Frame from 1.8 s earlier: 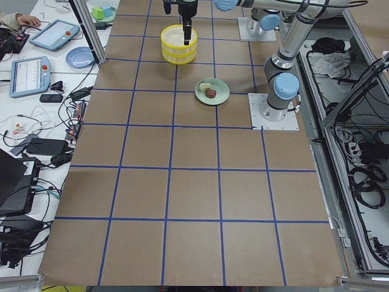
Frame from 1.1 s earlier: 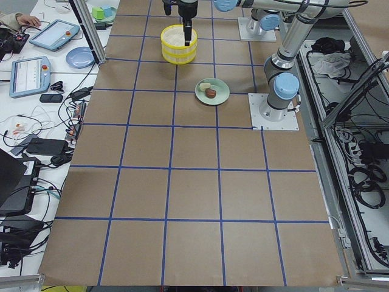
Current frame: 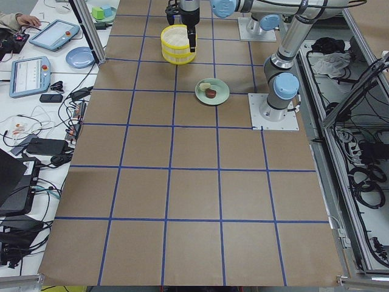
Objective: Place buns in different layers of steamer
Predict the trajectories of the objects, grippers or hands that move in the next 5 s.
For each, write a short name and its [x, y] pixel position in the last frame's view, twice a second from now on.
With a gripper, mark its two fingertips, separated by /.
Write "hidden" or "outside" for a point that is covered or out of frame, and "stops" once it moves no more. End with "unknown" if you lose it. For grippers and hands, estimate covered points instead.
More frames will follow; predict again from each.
yellow steamer layer: [179, 40] [179, 40] [179, 40] [179, 40] [179, 40] [178, 38] [178, 32] [177, 23] [177, 17] stops
robot's left gripper: [193, 52]/[191, 40] [194, 55]/[193, 42] [201, 65]/[200, 53] [207, 73]/[206, 61] [208, 80]/[207, 69] [204, 87]/[204, 76] [203, 90]/[202, 80] [203, 87]/[203, 85] [193, 78]/[193, 77] [179, 63]/[179, 62] [171, 46]/[171, 45]
robot's right gripper: [191, 7]/outside [185, 27]/[185, 19] [183, 33]/[184, 27] [183, 30]/[183, 30] [183, 29]/[184, 29] [185, 30]/[186, 29] [181, 21]/[181, 20] [180, 12]/[180, 11] [181, 7]/[181, 7] stops

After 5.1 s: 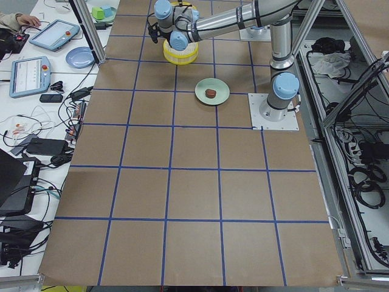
brown bun: [210, 93] [210, 93] [210, 93] [210, 93] [210, 93] [210, 93] [210, 93] [210, 93] [210, 93] [207, 92] [202, 89]
yellow steamer layer: [180, 16] [180, 17] [180, 17] [180, 17] [180, 20] [180, 27] [180, 34] [180, 38] stops
robot's left gripper: [171, 45]/[171, 44] [172, 44]/[172, 43] [174, 47]/[169, 36] [171, 53]/[168, 40] [177, 68]/[177, 56] [194, 86]/[197, 74] [205, 91]/[207, 79] [208, 95]/[210, 83] [209, 98]/[211, 85] [210, 98]/[211, 89] [202, 91]/[202, 89]
robot's right gripper: [182, 7]/[182, 7] [182, 8]/[182, 7] [182, 8]/[182, 7] [184, 10]/[184, 9] [184, 16]/[185, 15] [186, 24]/[186, 23] [185, 28]/[186, 27] [185, 28]/[185, 28] [185, 29]/[186, 28] stops

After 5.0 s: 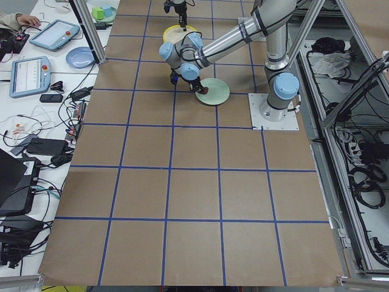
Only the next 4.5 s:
brown bun: [203, 90] [187, 77] [180, 56] [173, 35] [174, 36] [176, 40] [178, 42] stops
robot's left gripper: [203, 92]/[203, 89] [188, 78]/[188, 76] [174, 56]/[174, 54] [173, 36]/[172, 34] [178, 30]/[177, 29] [179, 33]/[177, 25] [178, 34]/[174, 20] [168, 41]/[168, 28] [173, 43]/[174, 31] [183, 46]/[183, 34]
robot's right gripper: [186, 32]/[187, 28] [182, 26]/[184, 17] [186, 2]/outside outside outside outside outside stops

